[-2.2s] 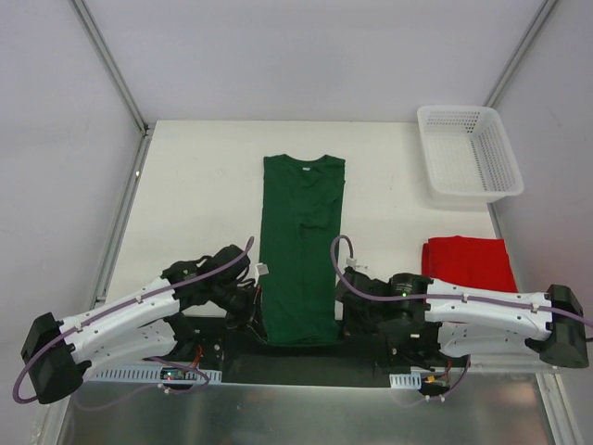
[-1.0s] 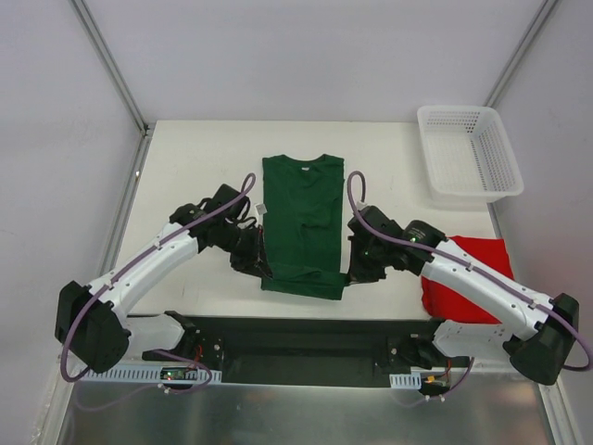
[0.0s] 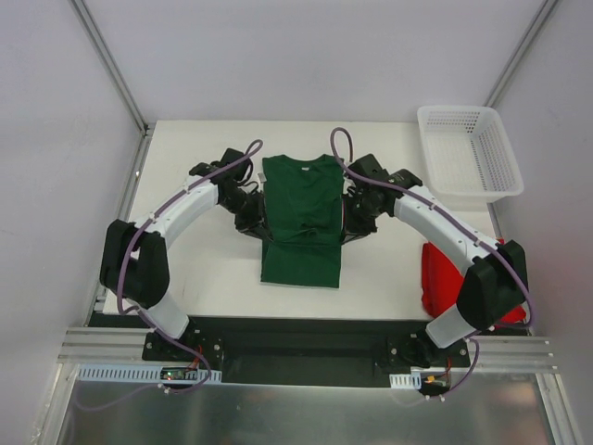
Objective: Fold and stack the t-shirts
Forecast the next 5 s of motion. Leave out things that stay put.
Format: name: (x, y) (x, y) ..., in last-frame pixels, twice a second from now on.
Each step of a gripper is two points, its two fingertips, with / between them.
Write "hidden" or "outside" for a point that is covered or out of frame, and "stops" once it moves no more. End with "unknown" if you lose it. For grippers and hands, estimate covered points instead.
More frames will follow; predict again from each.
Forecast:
robot's left gripper: (269, 239)/(270, 239) (270, 236)/(271, 236) (266, 231)/(267, 230) (266, 236)/(267, 236) (268, 233)/(269, 233) (248, 234)/(276, 226) (230, 264)/(261, 257) (227, 267)/(258, 259) (227, 273)/(257, 264) (227, 275)/(258, 266) (214, 286)/(246, 277)
robot's right gripper: (343, 240)/(343, 240) (341, 236)/(341, 236) (336, 226)/(336, 226) (335, 230)/(335, 230) (336, 233)/(336, 233) (335, 226)/(364, 229) (322, 240)/(331, 238) (318, 241)/(327, 238) (308, 225)/(317, 220) (306, 210)/(318, 202) (297, 222)/(321, 206)

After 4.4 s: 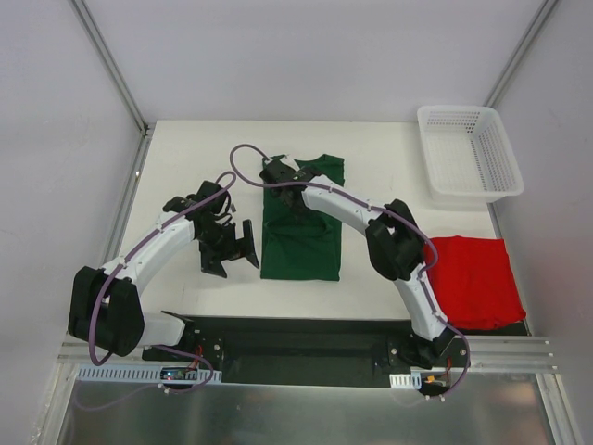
robot's left gripper: (227, 275)/(258, 265) (216, 287)/(248, 277) (201, 282)/(232, 266) (203, 273)/(233, 255) (204, 275)/(233, 258) (204, 276)/(233, 258) (205, 277)/(235, 260) (209, 282)/(238, 265) (227, 274)/(251, 256) (249, 261)/(265, 243) (249, 270)/(266, 253)
robot's right gripper: (307, 210)/(319, 203) (298, 220)/(322, 204) (294, 249)/(317, 231) (292, 243)/(313, 224) (301, 230)/(322, 213) (301, 216)/(323, 199) (298, 211)/(322, 194) (296, 209)/(319, 194) (321, 210)/(352, 201) (329, 261)/(350, 271) (331, 269)/(346, 283)

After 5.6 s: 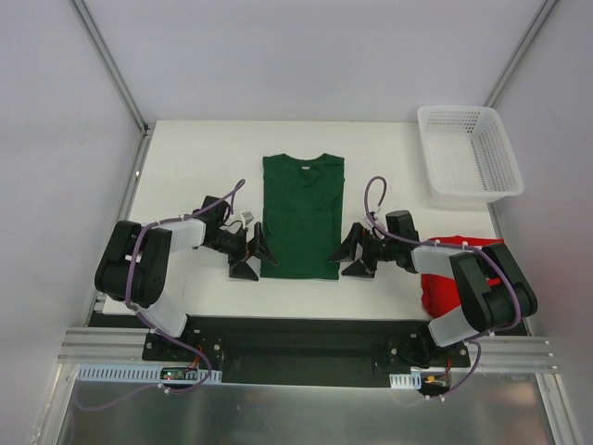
green t-shirt: (302, 218) (302, 218) (302, 218) (302, 218) (302, 218) (302, 218) (302, 219) (304, 224) (305, 242) stops
robot's left gripper: (259, 276)/(278, 261) (263, 272)/(280, 257) (264, 269)/(277, 258) (264, 269)/(275, 261) (263, 275)/(279, 261) (266, 275)/(269, 272) (266, 275)/(267, 275) (267, 278)/(268, 277) (268, 297)/(269, 296) (264, 320)/(265, 319) (265, 306)/(266, 306)
robot's right gripper: (328, 259)/(342, 271) (324, 261)/(337, 273) (320, 267)/(331, 276) (325, 276)/(330, 280) (325, 271)/(331, 276) (327, 272)/(331, 275) (329, 274)/(329, 275) (334, 278)/(334, 278) (335, 303)/(335, 303) (337, 318)/(338, 318) (337, 312)/(338, 312)

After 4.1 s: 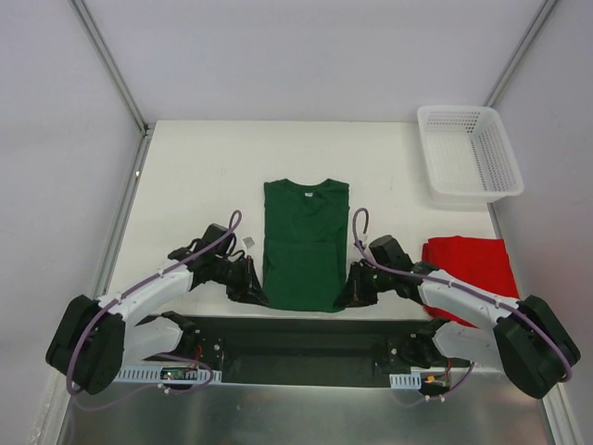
green t-shirt: (305, 247) (304, 247) (303, 247) (302, 244) (301, 239) (301, 236) (299, 229) (296, 223) (291, 216) stops
robot's left gripper: (268, 302)/(269, 301) (263, 323)/(264, 322) (267, 297)/(268, 297) (267, 269)/(268, 269) (259, 246)/(260, 245) (261, 228)/(262, 228) (258, 213)/(259, 213) (253, 210)/(254, 210) (238, 210)/(252, 204) (228, 200)/(256, 188) (241, 199)/(266, 185)
robot's right gripper: (335, 306)/(335, 306) (337, 320)/(338, 320) (337, 304)/(337, 304) (348, 268)/(349, 268) (340, 248)/(341, 248) (336, 223)/(337, 223) (327, 203)/(327, 203) (318, 198)/(318, 198) (302, 185)/(319, 195) (310, 173)/(332, 183) (280, 178)/(299, 190)

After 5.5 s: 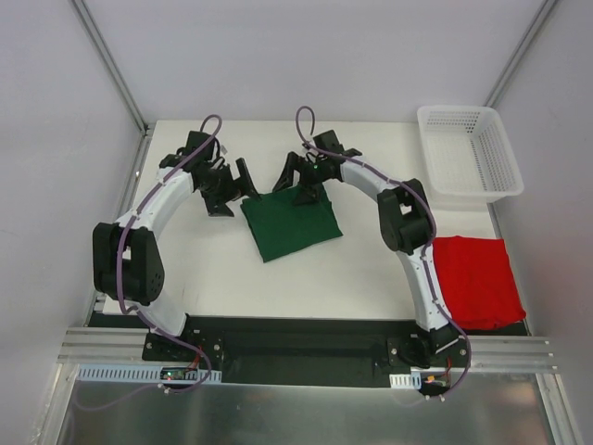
green t-shirt: (291, 221) (291, 221) (291, 221) (290, 222) (290, 222) (290, 222) (290, 223) (288, 225) (275, 230) (240, 232) (240, 232)
folded red t-shirt stack: (472, 282) (472, 282) (472, 282) (472, 282) (472, 282) (472, 282) (472, 282) (472, 282) (470, 279) (455, 257) (407, 244)
robot's left gripper: (235, 213)/(261, 199) (264, 192)/(291, 179) (264, 215)/(295, 207) (267, 232)/(298, 227) (260, 237)/(292, 233) (258, 243)/(290, 240) (273, 218)/(304, 211) (274, 231)/(304, 225) (257, 236)/(287, 231) (221, 236)/(250, 227) (213, 239)/(243, 229)
robot's right gripper: (275, 191)/(294, 202) (340, 148)/(364, 160) (411, 240)/(447, 248) (454, 277)/(488, 296) (471, 255)/(488, 285) (477, 251)/(483, 282) (469, 258)/(476, 287) (468, 258)/(477, 287) (466, 257)/(476, 285) (449, 238)/(465, 263) (385, 224)/(411, 239)

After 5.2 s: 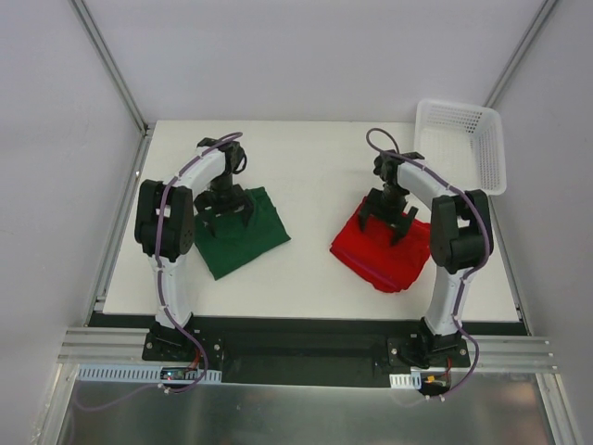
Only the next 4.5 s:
green t-shirt: (240, 232) (228, 238) (216, 244) (212, 247) (214, 248) (216, 249) (217, 249) (221, 258) (232, 279) (260, 294)
folded red t-shirt stack: (383, 246) (359, 238) (336, 230) (323, 221) (319, 213) (314, 204) stops
robot's left gripper: (214, 237)/(243, 227) (212, 243)/(240, 234) (188, 255)/(215, 242) (188, 259)/(216, 244) (202, 263)/(232, 251) (205, 265)/(236, 254) (206, 265)/(237, 254) (208, 272)/(239, 263) (215, 296)/(249, 291) (246, 303)/(280, 306)
robot's right gripper: (363, 232)/(391, 244) (342, 234)/(371, 242) (320, 222)/(349, 228) (299, 221)/(327, 221) (296, 211)/(323, 206) (290, 189)/(317, 186) (290, 176)/(319, 174) (318, 191)/(351, 185) (329, 220)/(361, 212) (368, 226)/(401, 223)

